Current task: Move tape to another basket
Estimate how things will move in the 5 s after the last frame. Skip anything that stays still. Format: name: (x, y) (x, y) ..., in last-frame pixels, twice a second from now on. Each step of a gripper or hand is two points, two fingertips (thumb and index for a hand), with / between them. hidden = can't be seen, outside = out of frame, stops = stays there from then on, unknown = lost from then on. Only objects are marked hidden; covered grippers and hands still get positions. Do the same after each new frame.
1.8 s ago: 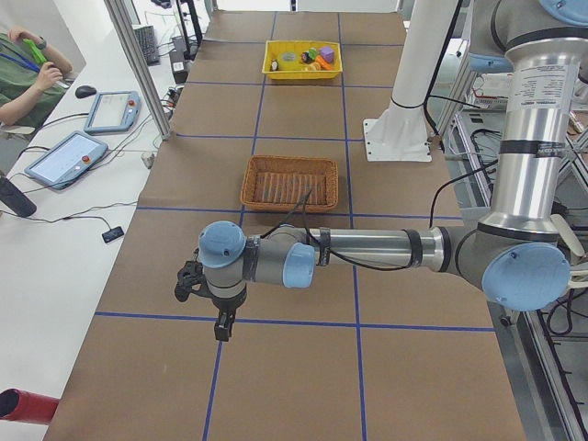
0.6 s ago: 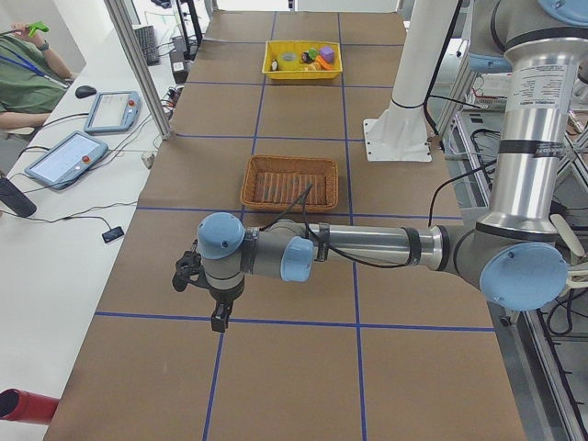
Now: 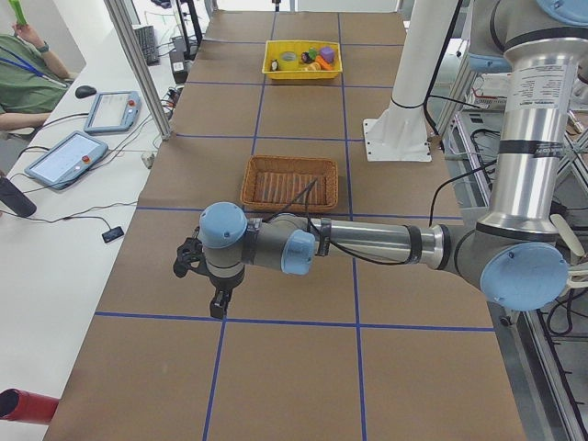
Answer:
yellow tape roll: (288, 61) (288, 61) (288, 61) (288, 61) (288, 61) (288, 61) (288, 61) (283, 60) (275, 58) (268, 58) (277, 70)
green-handled reacher tool: (17, 11) (21, 16) (25, 21) (30, 24) (34, 24) (34, 25) stops
human hand on the right: (21, 25)/(13, 26) (23, 26)/(13, 25) (26, 26)/(14, 25) (29, 27)/(15, 25) (32, 27)/(19, 26) stops
robot's left gripper: (223, 311)/(235, 279) (224, 312)/(236, 280) (226, 312)/(238, 281) (227, 312)/(239, 281) (228, 312)/(239, 281) (227, 311)/(239, 280) (227, 311)/(239, 280) (227, 310)/(239, 279) (218, 298)/(233, 268) (215, 273)/(224, 244) (228, 241)/(231, 213)
robot's right gripper: (277, 14)/(274, 7) (279, 35)/(274, 28) (283, 44)/(277, 37) (286, 51)/(279, 44) (289, 56)/(282, 49) (292, 59)/(285, 53) (289, 60)/(285, 57) (284, 53)/(282, 52) (274, 48)/(272, 47) (267, 57)/(266, 57) (273, 72)/(272, 72)

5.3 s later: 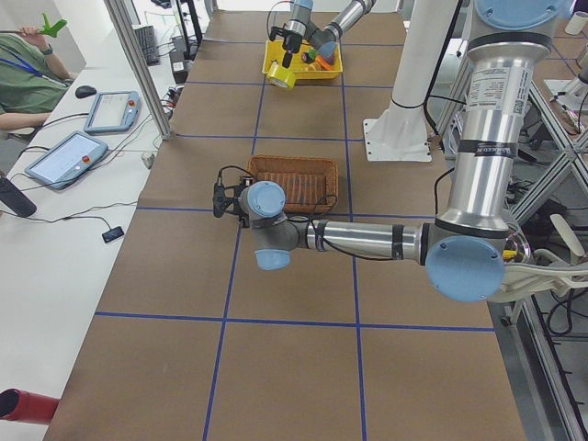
yellow tape roll: (281, 76) (295, 77) (306, 76) (311, 77) (315, 78) (318, 79) (319, 80) (321, 81) (320, 82) (320, 82) (311, 89)
robot's left gripper: (240, 217)/(241, 189) (258, 162)/(252, 136) (279, 120)/(270, 99) (293, 94)/(283, 74) (305, 89)/(294, 69) (313, 85)/(302, 66) (315, 83)/(305, 64) (315, 82)/(306, 64) (315, 79)/(308, 65) (314, 75)/(311, 70) (313, 78)/(311, 73)
robot's right gripper: (280, 80)/(280, 81) (294, 83)/(293, 85) (304, 83)/(304, 87) (312, 85)/(311, 89) (313, 86)/(313, 90) (314, 87)/(313, 91) (315, 89)/(314, 92) (317, 89)/(316, 93) (317, 88)/(316, 93) (318, 80)/(316, 95) (316, 72)/(313, 87)

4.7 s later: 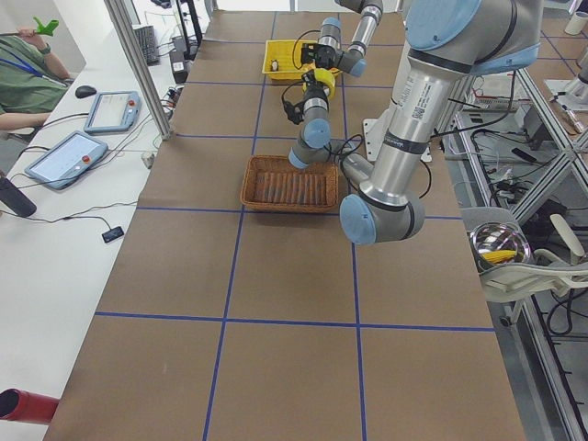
yellow tape roll: (320, 83) (304, 94) (289, 106) (274, 117) (263, 139) (250, 144) (251, 149) (267, 157) (283, 164) (292, 174) (291, 184)
robot's left gripper: (314, 76)/(312, 71) (304, 81)/(302, 76) (278, 95)/(276, 89) (266, 110)/(265, 105) (268, 131)/(267, 125) (258, 135)/(259, 129) (249, 145)/(251, 139) (275, 157)/(276, 152) (295, 159)/(297, 155) (293, 169)/(295, 166) (289, 173)/(294, 160)
robot's right gripper: (319, 79)/(317, 94) (306, 65)/(303, 78) (277, 52)/(272, 60) (257, 33)/(251, 34) (251, 23)/(245, 19) (250, 16)/(243, 9) (251, 10)/(244, 2) (265, 6)/outside (285, 8)/(278, 1) (290, 9)/(285, 2) (291, 9)/(286, 2)

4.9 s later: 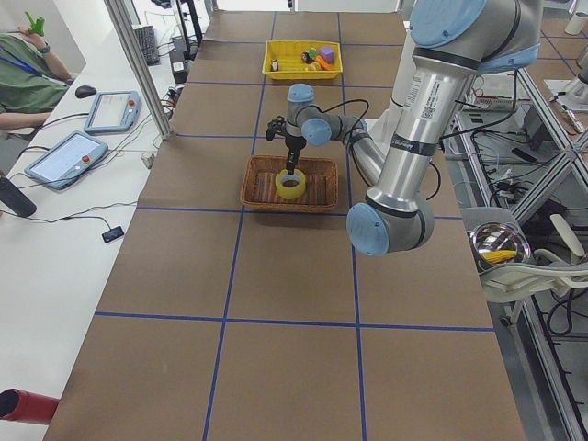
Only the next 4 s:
robot's left gripper: (291, 174)/(294, 165) (276, 173)/(283, 157) (242, 211)/(254, 193) (219, 294)/(232, 266) (232, 344)/(242, 309) (236, 327)/(241, 293) (238, 317)/(244, 285) stops
robot's right gripper: (291, 9)/(286, 2) (292, 9)/(287, 2) (292, 9)/(286, 1) (291, 5)/outside (296, 2)/outside (296, 2)/outside (291, 3)/outside stops

